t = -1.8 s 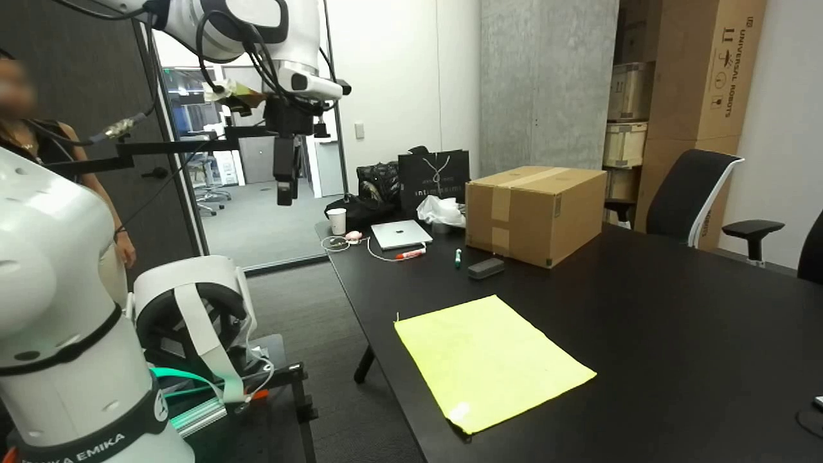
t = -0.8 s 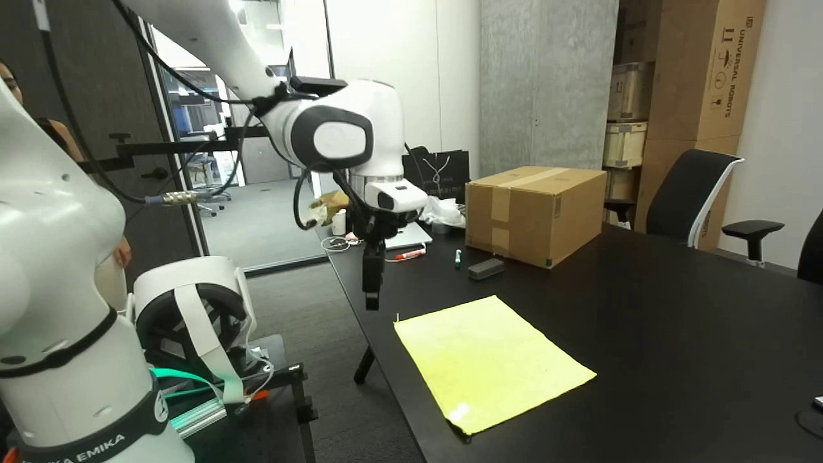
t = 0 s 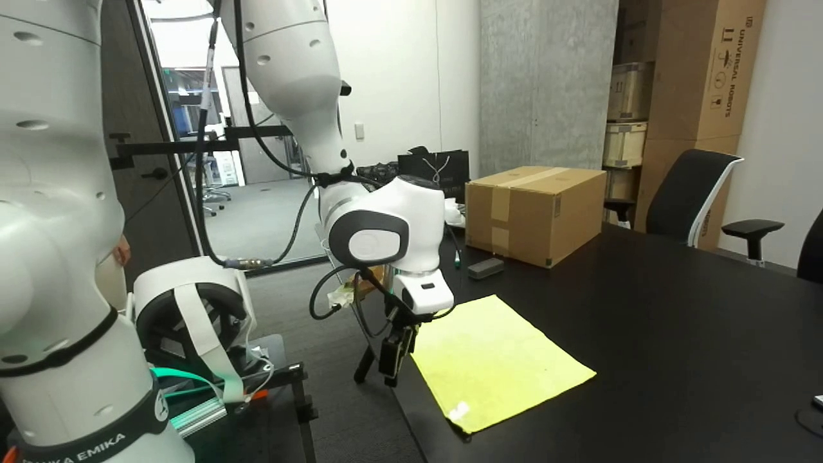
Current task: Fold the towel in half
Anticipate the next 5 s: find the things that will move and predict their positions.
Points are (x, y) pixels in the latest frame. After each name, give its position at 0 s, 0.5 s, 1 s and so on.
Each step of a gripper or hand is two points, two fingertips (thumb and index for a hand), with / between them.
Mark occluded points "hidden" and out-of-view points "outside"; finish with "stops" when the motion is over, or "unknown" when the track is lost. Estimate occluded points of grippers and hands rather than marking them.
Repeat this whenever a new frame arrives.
human hand on the right: (118, 261)/(123, 266) (118, 260)/(123, 266) (118, 260)/(123, 265) (120, 259)/(125, 264) (122, 258)/(127, 264) (124, 258)/(129, 264) (127, 259)/(134, 265) (132, 261)/(140, 267) (150, 258)/(157, 265) (166, 254)/(172, 262) (169, 253)/(176, 261)
gripper: (392, 383)/(408, 352) (415, 394)/(433, 362) (445, 417)/(463, 384) (457, 432)/(474, 399) (457, 438)/(474, 405) (457, 435)/(473, 407) (458, 421)/(465, 408) (437, 411)/(439, 408) (422, 407)/(425, 404) (457, 367)/(459, 365) (491, 333)/(492, 331)

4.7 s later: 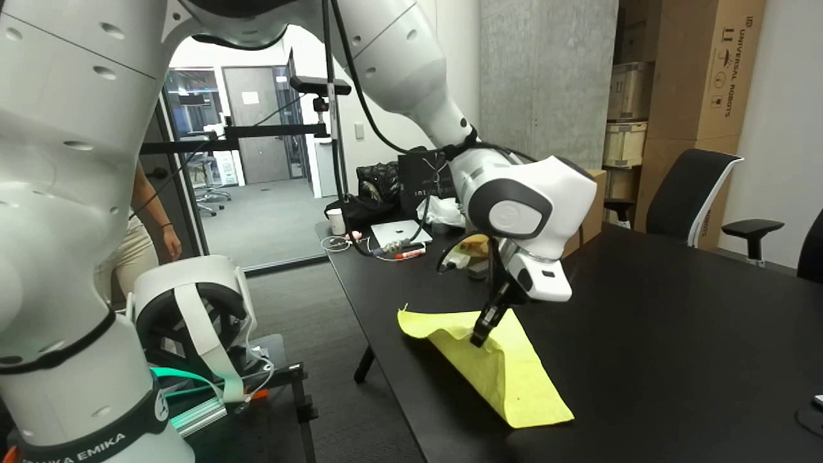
yellow towel: (494, 363) (496, 363) (504, 367) (512, 371) stops
human hand on the right: (168, 253)/(175, 261) (170, 253)/(176, 261) (169, 253)/(175, 261) (168, 254)/(174, 262) (164, 256)/(170, 263) (156, 258)/(162, 265) (148, 260)/(154, 266) (133, 266)/(139, 272) stops
gripper: (477, 346)/(478, 344) (496, 341)/(496, 339) (512, 370)/(513, 368) (538, 380)/(543, 374) (530, 357)/(543, 341) (500, 319)/(504, 301) (479, 321)/(470, 302) (482, 326)/(460, 309) (483, 316)/(453, 303) (475, 314)/(443, 302) (479, 327)/(446, 314)

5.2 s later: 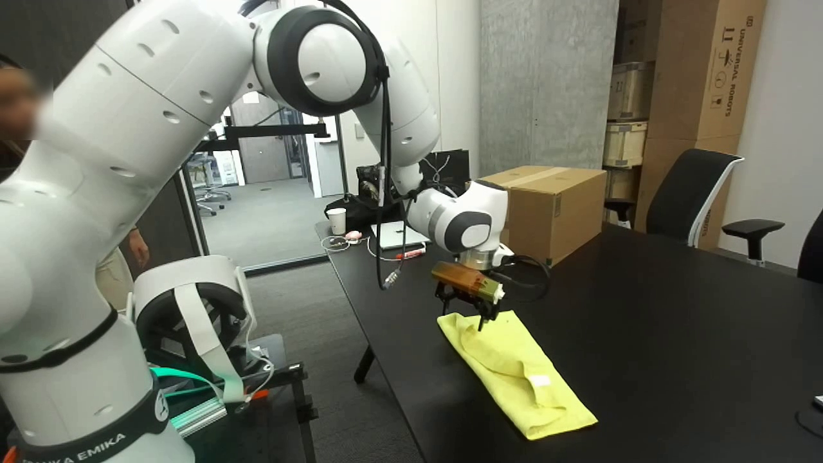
yellow towel: (517, 373) (517, 373) (517, 373) (517, 373) (517, 372) (519, 369) (522, 364) (527, 359) (535, 350) (542, 347) (563, 343)
human hand on the left: outside outside outside outside outside (153, 224)/(172, 226) (159, 222)/(176, 222) (168, 219)/(181, 216) (159, 233)/(174, 230) (175, 234)/(189, 232) (184, 239)/(199, 235)
gripper: (480, 329)/(446, 315) (481, 339)/(448, 324) (487, 348)/(454, 333) (478, 344)/(464, 337) (474, 337)/(473, 337) (481, 326)/(480, 325) (495, 312)/(494, 312) (509, 312)/(508, 312) (532, 305)/(530, 305) (542, 313)/(541, 313) (576, 300)/(575, 300)

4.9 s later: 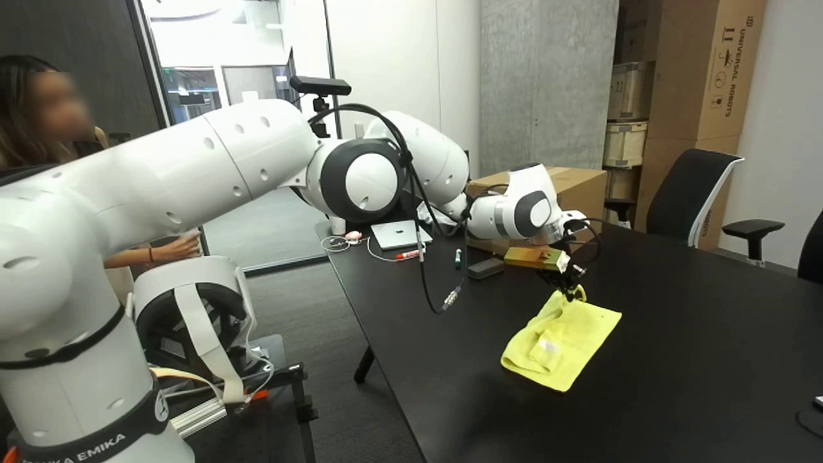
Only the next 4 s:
yellow towel: (561, 342) (577, 351) (599, 356) stops
human hand on the left: (185, 237)/(199, 233) (178, 252)/(195, 249) outside outside (6, 109)/(26, 114) outside outside outside outside
gripper: (571, 300)/(570, 300) (614, 327)/(613, 326) (647, 351)/(635, 347) (633, 318)/(602, 307) (594, 288)/(561, 278) (544, 248)/(513, 241) (483, 213)/(455, 210) (404, 193)/(386, 191) (374, 185)/(364, 182)

